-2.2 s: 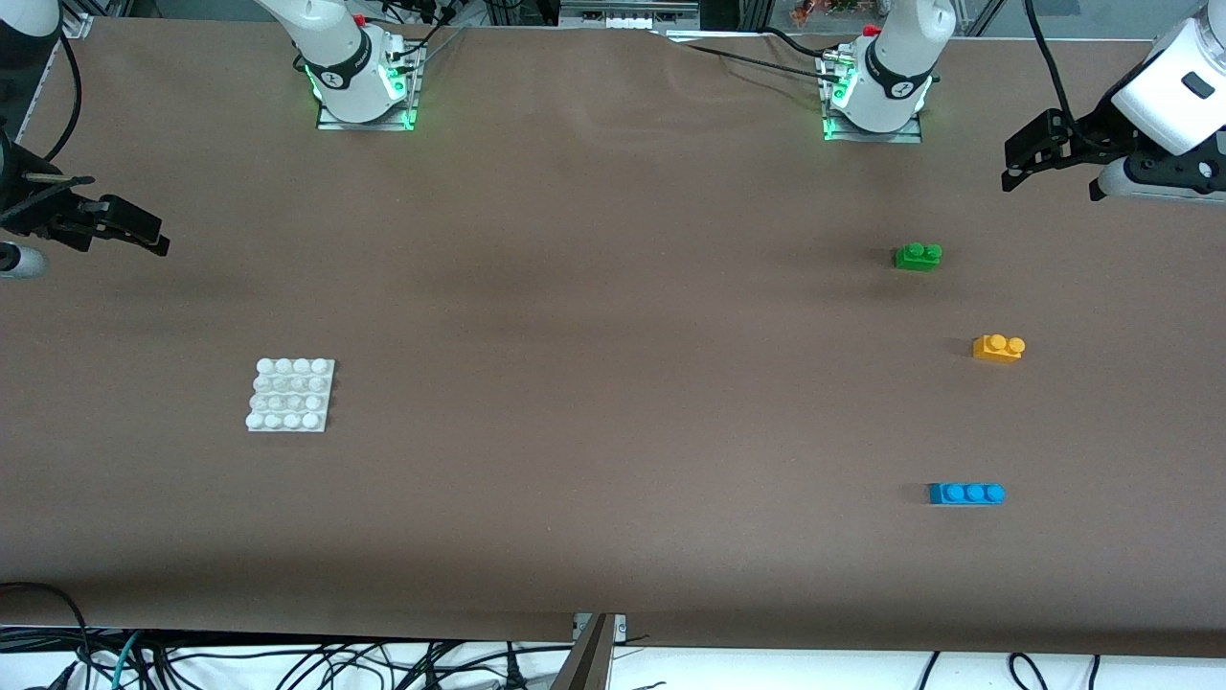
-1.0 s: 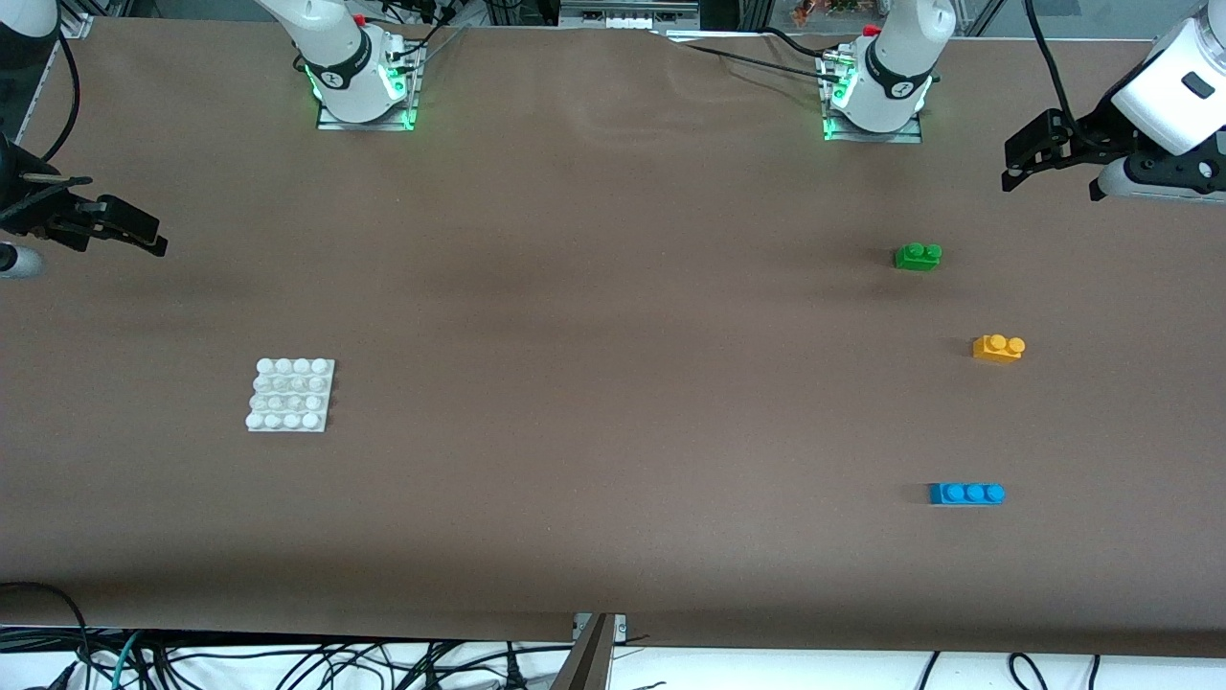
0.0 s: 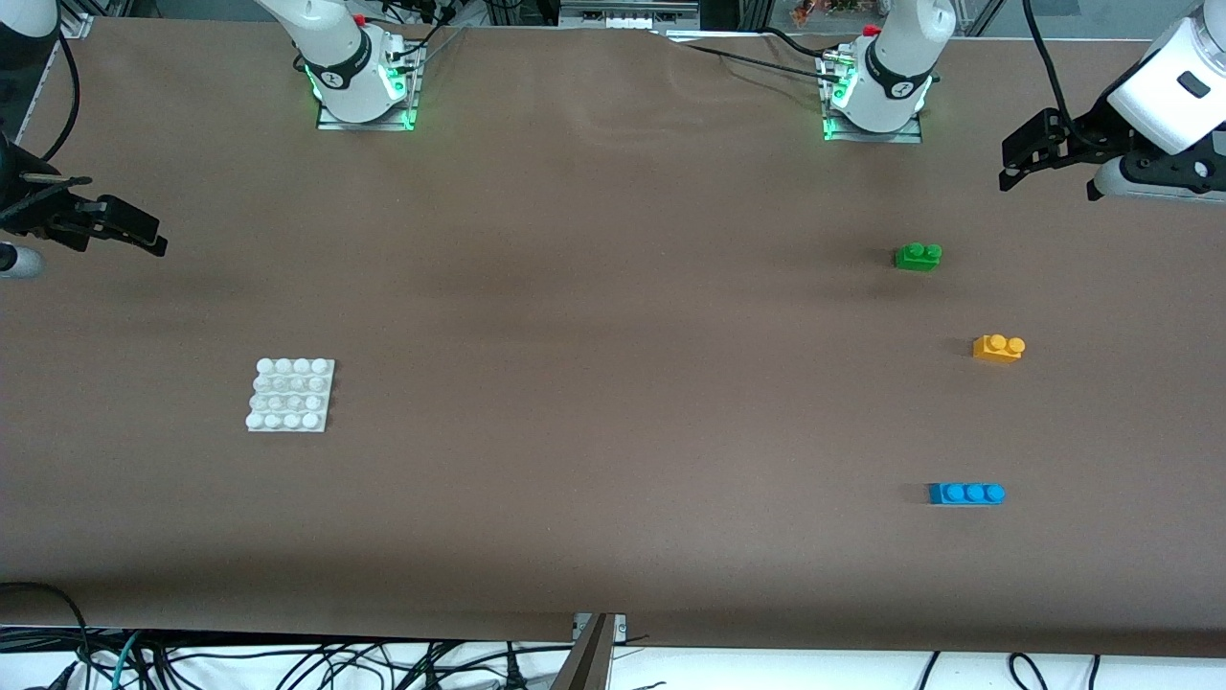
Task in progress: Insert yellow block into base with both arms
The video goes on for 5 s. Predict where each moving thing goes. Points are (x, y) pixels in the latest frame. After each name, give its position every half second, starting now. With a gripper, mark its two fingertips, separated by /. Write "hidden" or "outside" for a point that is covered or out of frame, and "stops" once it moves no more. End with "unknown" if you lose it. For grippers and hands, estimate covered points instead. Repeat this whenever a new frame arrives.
robot's right gripper: (88, 245)/(160, 249) (88, 245)/(160, 249) (88, 245)/(160, 249) (88, 245)/(160, 249) (88, 245)/(160, 249) (119, 266)/(186, 270) (166, 328)/(226, 334) (206, 365)/(256, 371) (215, 387)/(263, 392) (229, 385)/(273, 390) (236, 387)/(278, 393)

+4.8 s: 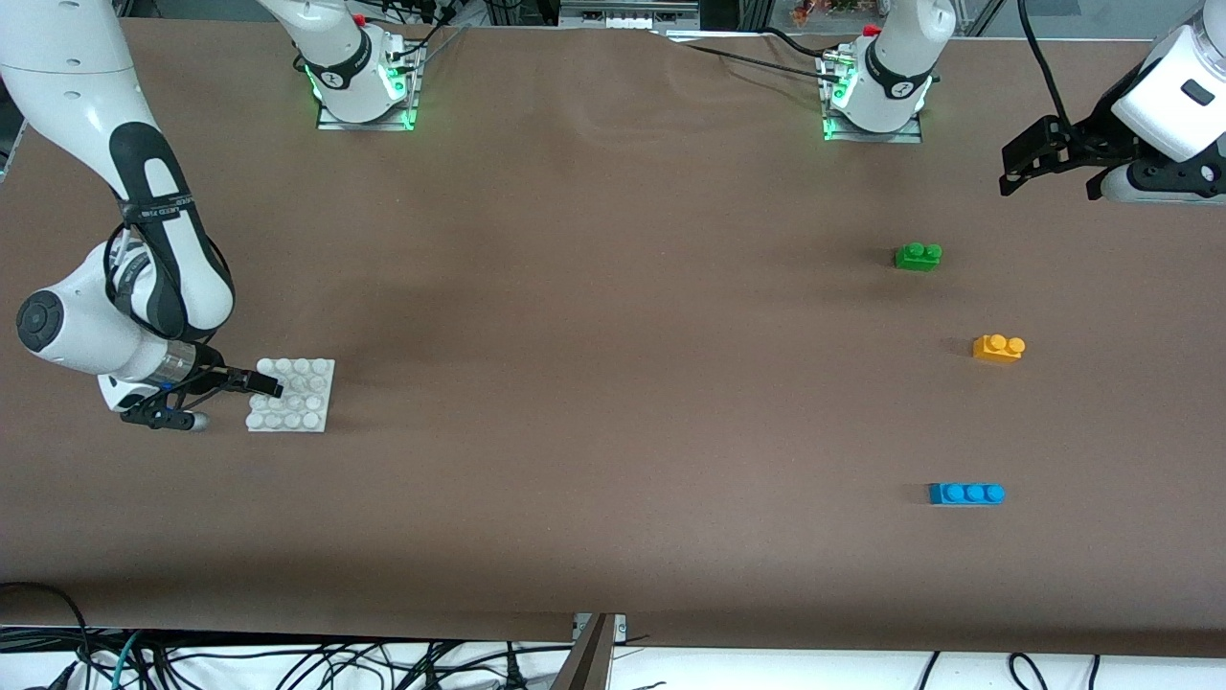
white studded base: (291, 395) (291, 395) (289, 395) (289, 395) (300, 396) (323, 400) (347, 403) (371, 404) (392, 404) (414, 403) (436, 401)
robot's right gripper: (234, 386)/(277, 391) (238, 390)/(280, 396) (246, 392)/(282, 398) (252, 393)/(280, 398) (266, 395)/(295, 399) (286, 399)/(315, 403) (310, 403)/(338, 407) (337, 403)/(366, 407) (360, 404)/(388, 407) (380, 403)/(408, 407) (397, 400)/(426, 403)

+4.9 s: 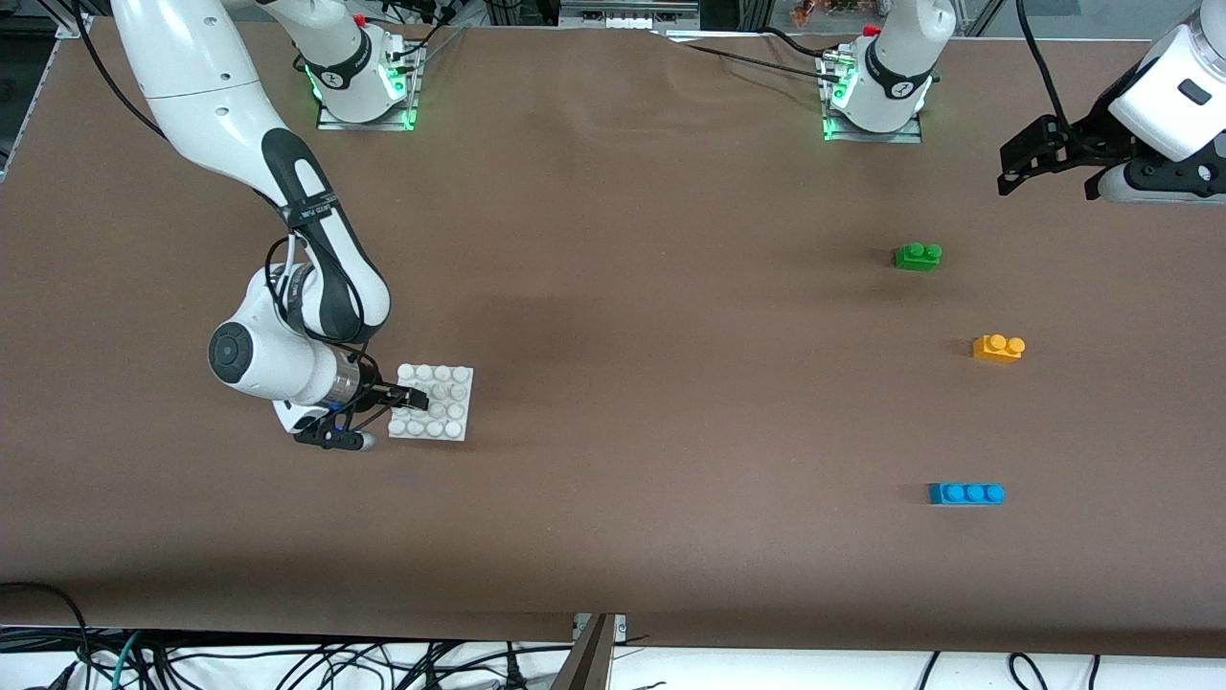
white studded base: (431, 402) (452, 398) (468, 397) (492, 397) (517, 393) (540, 387) (562, 383) (588, 377) (613, 370) (632, 369) (652, 366)
robot's right gripper: (394, 401)/(422, 404) (414, 397)/(442, 400) (432, 396)/(460, 399) (454, 395)/(483, 398) (479, 392)/(508, 396) (502, 386)/(532, 388) (527, 382)/(557, 385) (551, 377)/(581, 379) (575, 370)/(606, 371) (594, 371)/(624, 371) (617, 366)/(648, 365)

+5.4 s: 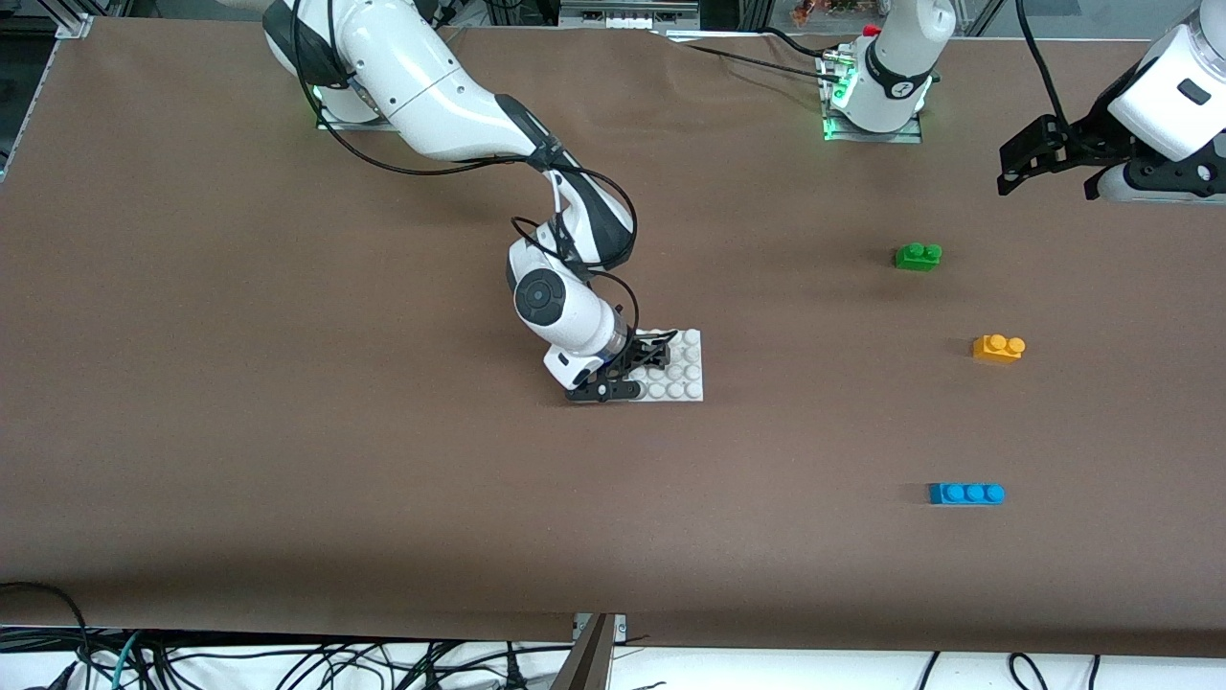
robot's left gripper: (1003, 186)/(1083, 190) (1003, 186)/(1083, 190) (1003, 186)/(1083, 190) (1003, 186)/(1083, 190) (1001, 192)/(1080, 195) (977, 241)/(1050, 242) (974, 301)/(1037, 296) (981, 321)/(1036, 319) (979, 323)/(1031, 330) (982, 330)/(1034, 342) (977, 338)/(1028, 349)
robot's right gripper: (629, 367)/(660, 365) (624, 369)/(665, 366) (599, 376)/(647, 374) (535, 379)/(586, 377) (408, 379)/(463, 386) (299, 386)/(356, 395) (230, 358)/(293, 364) (142, 291)/(212, 303) (82, 270)/(151, 285) (96, 277)/(163, 290) (95, 279)/(166, 287)

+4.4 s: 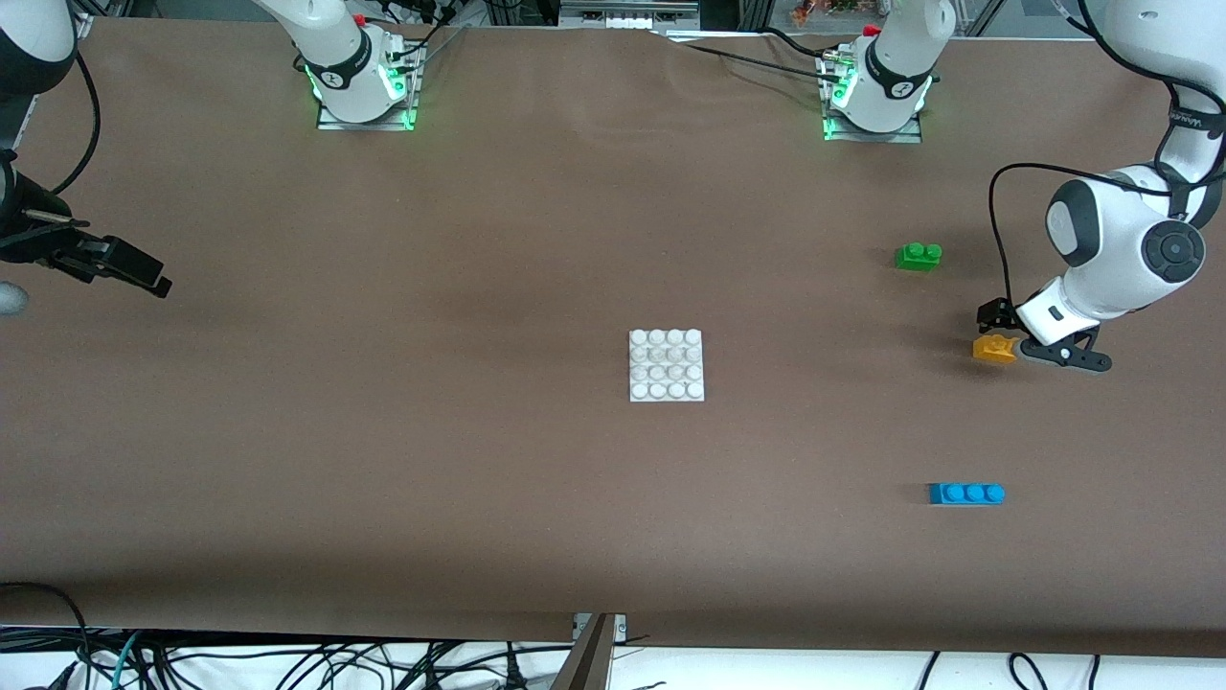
yellow block: (998, 349) (998, 349) (998, 349) (1007, 353) (983, 351) (871, 335) (718, 314) (679, 333) (659, 346) (665, 353) (668, 356)
robot's left gripper: (983, 328)/(1035, 340) (978, 338)/(1029, 349) (979, 342)/(1025, 351) (982, 345)/(1019, 352) (996, 345)/(1037, 352) (824, 317)/(865, 322) (703, 304)/(741, 302) (637, 329)/(672, 324) (641, 344)/(676, 338) (648, 349)/(683, 344) (650, 350)/(685, 345)

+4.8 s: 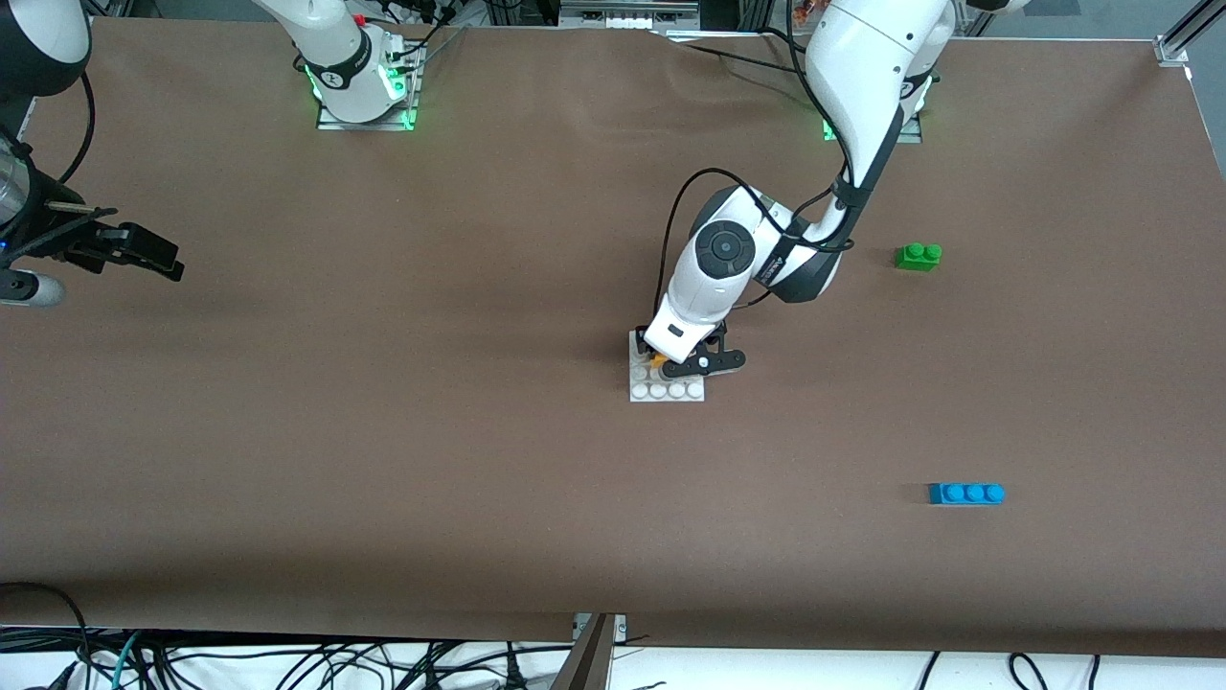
robot's left gripper: (651, 350)/(686, 345) (650, 350)/(685, 345) (650, 349)/(685, 345) (654, 343)/(689, 341) (655, 340)/(691, 338) (650, 346)/(685, 343) (643, 347)/(689, 343) (639, 355)/(690, 352) (763, 328)/(823, 327) (931, 245)/(1000, 254) (1001, 204)/(1076, 214)

